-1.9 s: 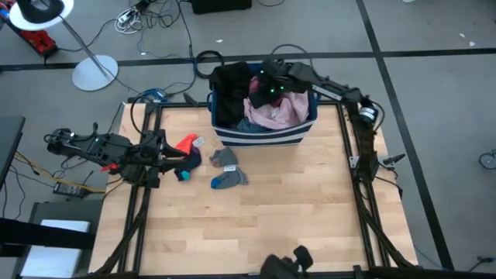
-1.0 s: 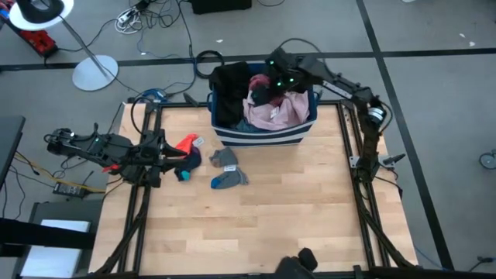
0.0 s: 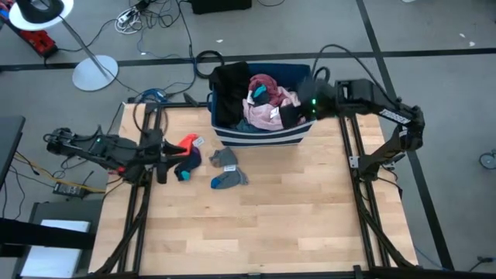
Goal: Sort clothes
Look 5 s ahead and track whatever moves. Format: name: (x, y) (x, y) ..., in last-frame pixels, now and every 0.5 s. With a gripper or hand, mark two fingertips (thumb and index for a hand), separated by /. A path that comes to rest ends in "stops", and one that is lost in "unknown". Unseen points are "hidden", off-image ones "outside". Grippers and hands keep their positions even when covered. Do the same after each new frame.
red-orange sock: (186, 145) (186, 145) (186, 145) (186, 145) (186, 145) (185, 146) (184, 147) (186, 139) (197, 116) (208, 93) (244, 83)
robot's left gripper: (188, 150)/(189, 156) (174, 140)/(177, 145) (176, 131)/(181, 135) (179, 129)/(188, 135) (182, 134)/(191, 140) (182, 133)/(190, 137) (180, 143)/(188, 148) (187, 146)/(187, 146) (184, 124)/(184, 124) (197, 93)/(197, 93) (243, 79)/(243, 80)
robot's right gripper: (282, 114)/(294, 110) (272, 138)/(285, 132) (265, 161)/(277, 152) (264, 160)/(276, 151) (262, 159)/(274, 151) (262, 162)/(274, 153) (263, 164)/(274, 156) (263, 167)/(274, 159) (265, 185)/(276, 179) (270, 194)/(280, 188) (263, 201)/(272, 195)

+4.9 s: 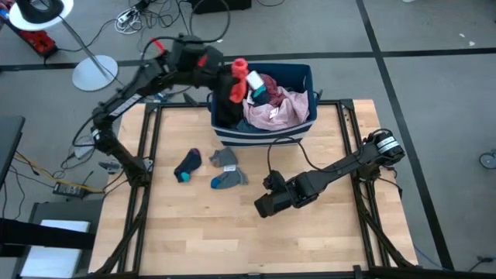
red-orange sock: (240, 80) (257, 94) stops
navy sock with teal toe: (188, 164) (188, 164) (188, 164) (188, 164) (188, 164) (189, 164) (192, 164) (196, 146) (219, 115) (232, 105) (233, 103)
robot's left gripper: (237, 81)/(237, 81) (250, 87)/(253, 90) (217, 96)/(221, 101) (180, 124)/(185, 128) (187, 156)/(191, 157) (182, 165)/(186, 166) (187, 171)/(188, 171) (192, 144)/(192, 144) (206, 109)/(206, 109) (231, 80)/(234, 82) (217, 91)/(222, 97)
robot's right gripper: (264, 200)/(273, 194) (263, 204)/(272, 197) (262, 202)/(271, 196) (259, 198)/(268, 192) (259, 200)/(268, 194) (260, 201)/(268, 196) (260, 204)/(268, 198) (257, 198)/(264, 192) (252, 194)/(259, 188) (253, 198)/(260, 192) (253, 198)/(260, 192)

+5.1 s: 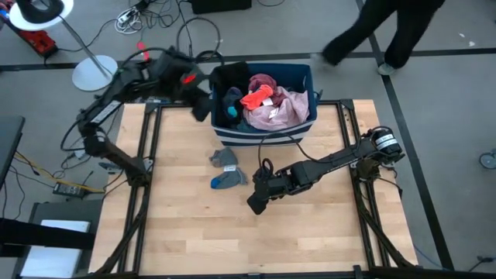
gray sock: (224, 158) (224, 158) (224, 158) (224, 158) (224, 160) (223, 160) (233, 130) (248, 101) (258, 105) (262, 106) (262, 106)
hand on the right: outside (342, 47)/(345, 52) (236, 42)/(245, 45) outside (11, 39)/(17, 46) outside outside outside outside outside outside
robot's left gripper: (210, 95)/(215, 101) (184, 125)/(190, 130) (203, 150)/(208, 155) (213, 156)/(217, 161) (219, 165)/(220, 168) (215, 168)/(215, 168) (223, 128)/(223, 128) (243, 93)/(243, 93) (253, 73)/(257, 79) (229, 105)/(232, 112) (210, 128)/(212, 136)
robot's right gripper: (253, 198)/(260, 192) (253, 198)/(260, 192) (251, 201)/(258, 195) (252, 204)/(259, 199) (253, 207)/(260, 201) (252, 203)/(258, 197) (246, 198)/(253, 192) (245, 198)/(251, 191) (246, 201)/(252, 194) (246, 201)/(252, 194) (238, 197)/(243, 189)

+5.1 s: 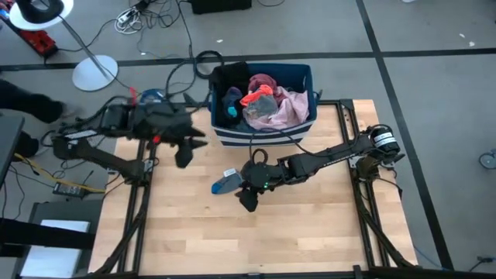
gray sock with blue toe: (230, 183) (230, 183) (230, 183) (238, 176) (245, 169) (254, 153) (266, 109) (279, 88) (292, 82) (295, 86) (295, 88)
hand on the right: outside (15, 22)/(22, 26) (89, 26)/(96, 30) outside outside outside outside outside outside outside outside
hand on the left: outside outside (52, 93)/(50, 100) (143, 61)/(141, 67) (234, 29)/(232, 34) (307, 4)/(305, 8) outside outside outside outside outside
robot's left gripper: (207, 134)/(209, 141) (189, 157)/(191, 162) (184, 160)/(185, 166) (189, 166)/(190, 171) (195, 168)/(194, 175) (203, 170)/(202, 177) (202, 171)/(201, 178) (195, 165)/(194, 172) stops
robot's right gripper: (236, 195)/(240, 187) (232, 180)/(235, 172) (234, 184)/(235, 175) (237, 187)/(238, 179) (248, 183)/(248, 182) (261, 157)/(261, 157) (275, 116)/(275, 116) (286, 93)/(286, 93) (293, 82)/(295, 81) (287, 83)/(297, 79) (285, 84)/(296, 80)

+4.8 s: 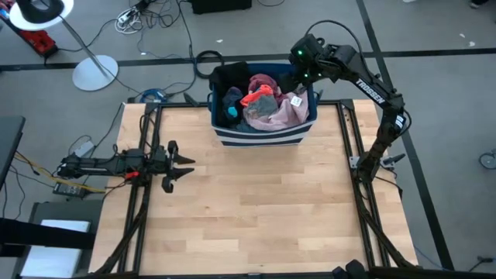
robot's right gripper: (285, 84)/(296, 80) (285, 84)/(296, 80) (271, 96)/(271, 96) (252, 141)/(252, 141) (262, 165)/(262, 165) (287, 172)/(287, 172) (299, 173)/(299, 173) (305, 170)/(305, 170) stops

